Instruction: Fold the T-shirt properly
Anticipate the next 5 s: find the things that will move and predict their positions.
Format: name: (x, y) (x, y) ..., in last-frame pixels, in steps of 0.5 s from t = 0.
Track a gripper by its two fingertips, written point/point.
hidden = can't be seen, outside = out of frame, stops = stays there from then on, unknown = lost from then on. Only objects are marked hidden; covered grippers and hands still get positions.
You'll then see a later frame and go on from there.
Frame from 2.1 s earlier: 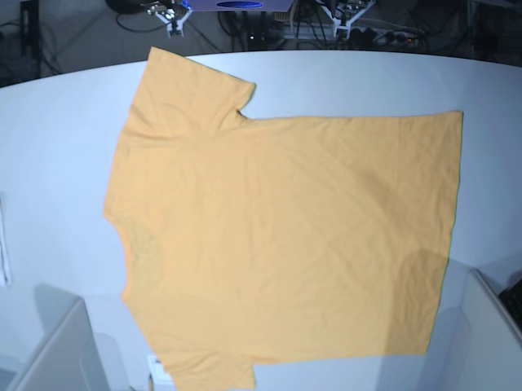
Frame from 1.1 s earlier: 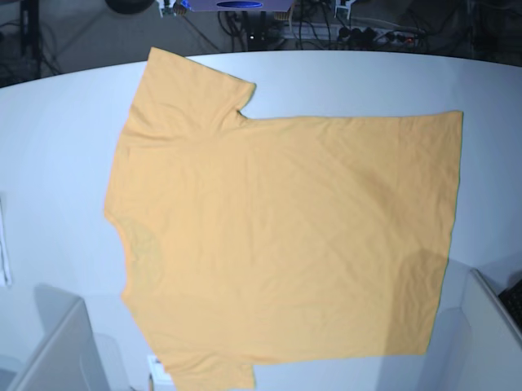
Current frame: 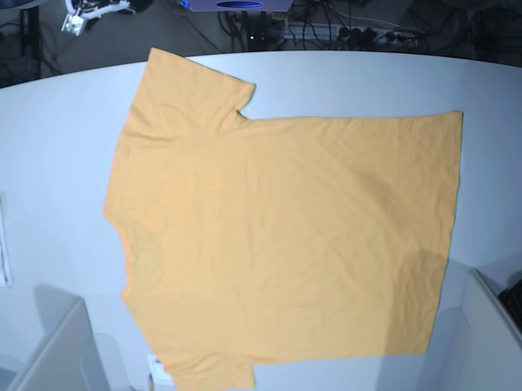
orange T-shirt: (274, 229) (274, 229) (274, 229) (274, 229) (274, 229) (274, 229) (274, 229) (274, 223) (273, 212) stops
robot's left gripper: (361, 4)/(361, 4) (364, 48)/(364, 48) (451, 72)/(427, 82) (486, 100)/(466, 112) (486, 94)/(472, 109) (462, 116)/(451, 133) (453, 126)/(445, 139) (439, 122)/(439, 123) (447, 111)/(447, 112) (452, 119)/(451, 120) (448, 143)/(447, 143)
robot's right gripper: (82, 32)/(82, 32) (97, 119)/(97, 119) (108, 128)/(86, 114) (143, 130)/(125, 118) (146, 114)/(146, 114) (144, 114)/(144, 114) (144, 114)/(144, 114) (144, 114)/(144, 114) (134, 97)/(134, 97) (137, 105)/(137, 105) (136, 126)/(135, 126)

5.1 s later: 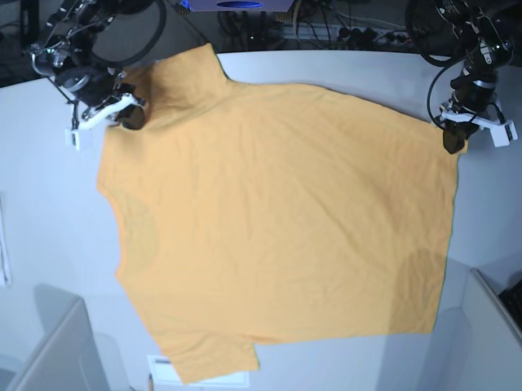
orange T-shirt: (270, 213) (271, 222) (272, 232) (275, 237) (277, 243) (277, 247) (278, 250) stops
robot's left gripper: (449, 151)/(448, 151) (455, 162)/(455, 162) (457, 163)/(457, 163) (459, 163)/(458, 164) (460, 172)/(460, 173) (465, 185)/(465, 186) (456, 198)/(456, 199) (458, 204)/(457, 205) (480, 215)/(465, 237) (489, 143)/(477, 163) (466, 158)/(455, 177)
robot's right gripper: (134, 131)/(134, 131) (132, 166)/(132, 166) (136, 182)/(136, 182) (139, 204)/(139, 203) (150, 228)/(150, 228) (152, 237)/(152, 237) (161, 255)/(161, 255) (155, 252)/(155, 251) (117, 249)/(108, 236) (111, 186)/(107, 170) (124, 187)/(122, 172)

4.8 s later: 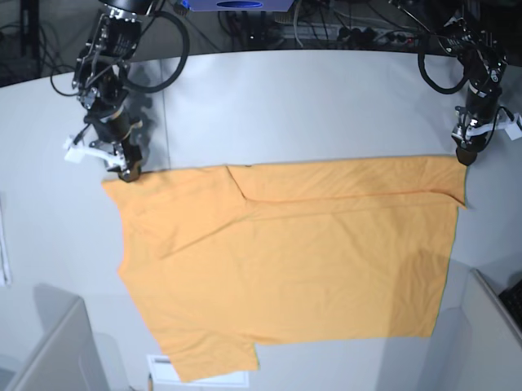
orange T-shirt: (278, 253) (278, 253) (278, 253) (279, 255) (280, 244) (282, 211) (287, 187) (286, 176) (285, 168) stops
robot's left gripper: (475, 145)/(465, 165) (464, 161)/(454, 180) (458, 162)/(454, 171) (456, 166)/(456, 167) (462, 173)/(462, 174) (462, 121)/(462, 122) (478, 102)/(478, 103) (478, 93)/(477, 94) (478, 82)/(477, 83) (491, 76)/(484, 83) outside/(518, 115)
robot's right gripper: (123, 181)/(120, 165) (121, 195)/(119, 180) (119, 194)/(116, 178) (116, 185)/(116, 184) (110, 187)/(109, 186) (107, 145)/(107, 144) (108, 123)/(108, 122) (105, 101)/(105, 100) (105, 96)/(105, 95) (103, 92)/(100, 80) (72, 146)/(67, 129)

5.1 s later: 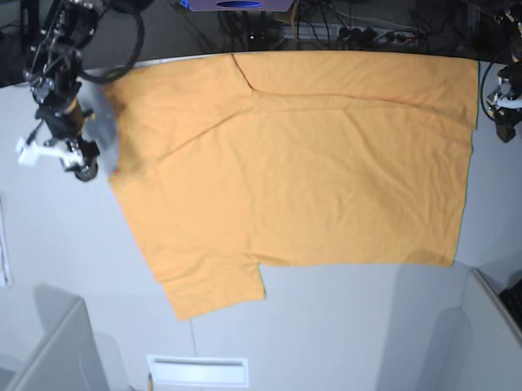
robot's left gripper: outside/(506, 139) (500, 198)/(476, 206) (503, 184)/(478, 192) (503, 184)/(478, 193) (502, 183)/(478, 192) (497, 210)/(476, 221) (476, 258)/(456, 270) (471, 257)/(449, 267) (463, 247)/(441, 257) (441, 256)/(440, 257) (459, 262)/(458, 262)
robot's right gripper: (81, 177)/(76, 160) (112, 268)/(102, 253) (132, 291)/(115, 279) (154, 280)/(135, 271) (168, 280)/(150, 272) (157, 272)/(157, 272) (160, 272)/(159, 272) (158, 271)/(158, 270) (158, 270)/(158, 270) (155, 269)/(155, 269) (153, 283)/(153, 283)

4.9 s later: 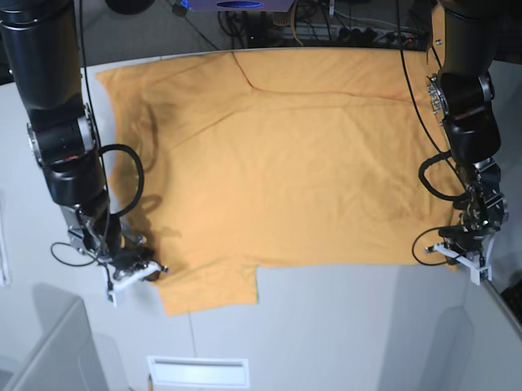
orange T-shirt: (285, 164) (285, 164) (286, 163) (287, 157) (289, 145) (289, 136) (289, 126) (289, 119) stops
robot's left gripper: (451, 261)/(450, 261) (465, 254)/(464, 255) (467, 250)/(466, 250) (477, 228)/(476, 228) (485, 208)/(484, 208) (483, 201)/(482, 201) (479, 182)/(477, 182) (476, 164)/(475, 164) (490, 142)/(489, 142) (479, 123)/(478, 123) outside/(497, 117)
robot's right gripper: (152, 280)/(151, 280) (153, 283)/(153, 283) (152, 286)/(152, 286) (144, 269)/(144, 269) (143, 246)/(143, 246) (134, 227)/(133, 226) (126, 198)/(126, 198) (121, 181)/(120, 181) (118, 151)/(118, 150) (123, 133)/(123, 133) (115, 132)/(100, 126)

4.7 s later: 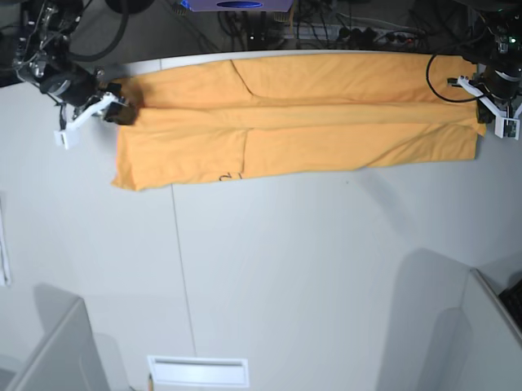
orange T-shirt: (288, 116) (288, 116) (288, 116) (289, 116) (289, 116) (284, 133) (273, 187) (263, 187) stops
robot's left gripper: (480, 121)/(479, 121) (517, 126)/(490, 128) (465, 134)/(465, 134) (466, 129)/(465, 129) (471, 136)/(471, 136) (450, 133)/(450, 133) (427, 196)/(427, 196) (430, 213)/(430, 213) (452, 195)/(450, 195) (476, 178)/(445, 191) (451, 192)/(421, 200)
robot's right gripper: (127, 128)/(119, 126) (130, 141)/(119, 139) (130, 174)/(130, 174) (116, 185)/(115, 185) (136, 161)/(136, 160) (162, 157)/(162, 157) (146, 204)/(146, 204) (139, 213)/(138, 213) (145, 200)/(145, 200) (147, 195)/(147, 195) (149, 195)/(149, 195)

